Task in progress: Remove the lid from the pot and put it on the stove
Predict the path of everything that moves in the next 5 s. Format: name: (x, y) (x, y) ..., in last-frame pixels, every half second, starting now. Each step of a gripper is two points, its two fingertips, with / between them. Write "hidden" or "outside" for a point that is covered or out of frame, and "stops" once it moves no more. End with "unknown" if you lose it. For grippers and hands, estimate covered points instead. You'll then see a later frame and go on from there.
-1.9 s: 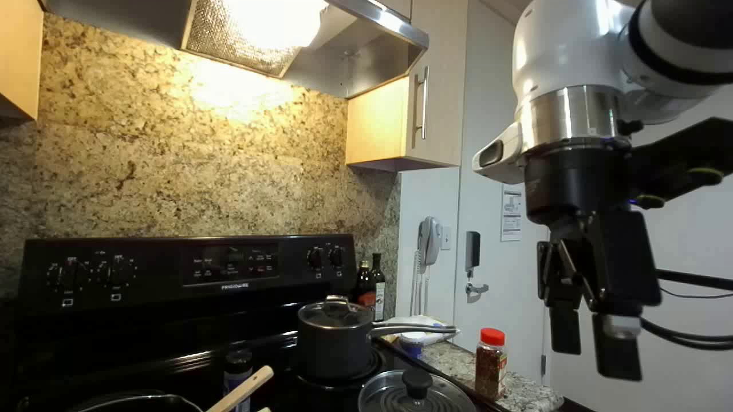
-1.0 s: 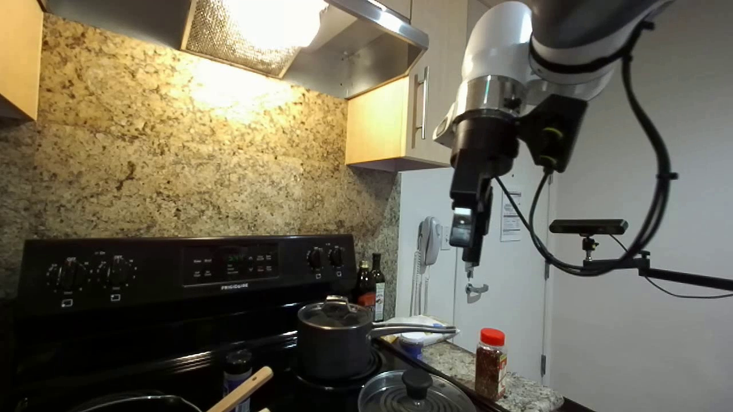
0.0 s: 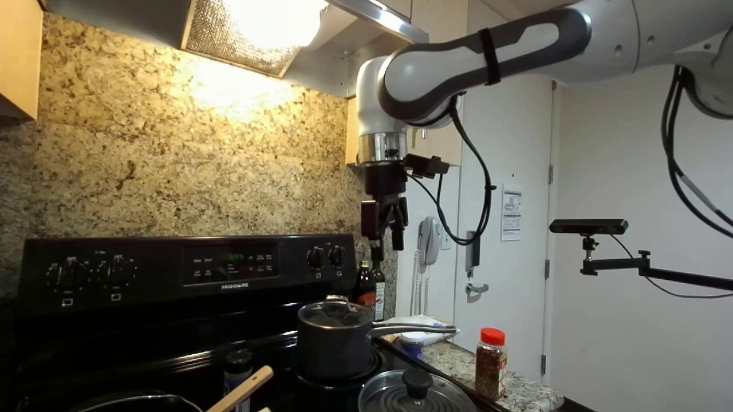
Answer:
gripper: (398, 250)/(379, 260) (388, 251)/(368, 260) (378, 267)/(364, 277) (351, 284)/(341, 294) (353, 288)/(343, 297) (349, 285)/(339, 295) (349, 291)/(339, 301) (342, 290)/(333, 299) (339, 294)/(335, 298) (345, 289)/(336, 297) (347, 292)/(336, 302)

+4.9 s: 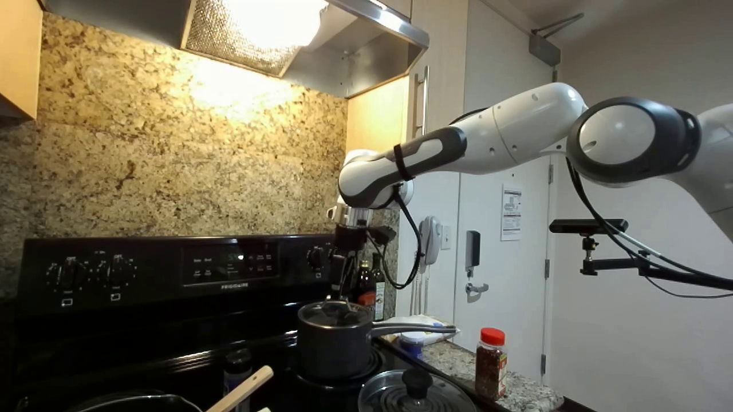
glass pot lid with metal handle: (334, 314) (334, 314) (334, 314) (339, 300) (343, 287) (347, 287) (349, 342) (351, 391) (349, 407) (340, 411) (342, 408)
gripper: (347, 290)/(336, 300) (344, 298)/(337, 305) (340, 302)/(338, 304) (341, 294)/(339, 296) (348, 258)/(346, 260) (355, 272)/(354, 273) (361, 334)/(359, 337) (353, 368)/(353, 373) (353, 388)/(353, 392) (340, 395)/(339, 400) (342, 390)/(340, 396)

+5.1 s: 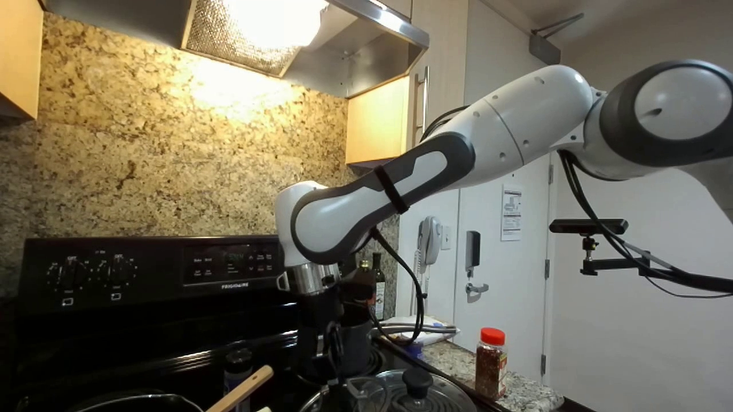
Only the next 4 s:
glass pot lid with metal handle: (342, 407) (336, 407) (325, 407) stops
gripper: (341, 389)/(339, 396) (335, 392)/(333, 399) (327, 392)/(324, 400) (335, 378)/(326, 401) (335, 350)/(318, 373) (373, 322)/(354, 333) (442, 302)/(423, 307) (476, 285)/(456, 286) (473, 290)/(440, 292)

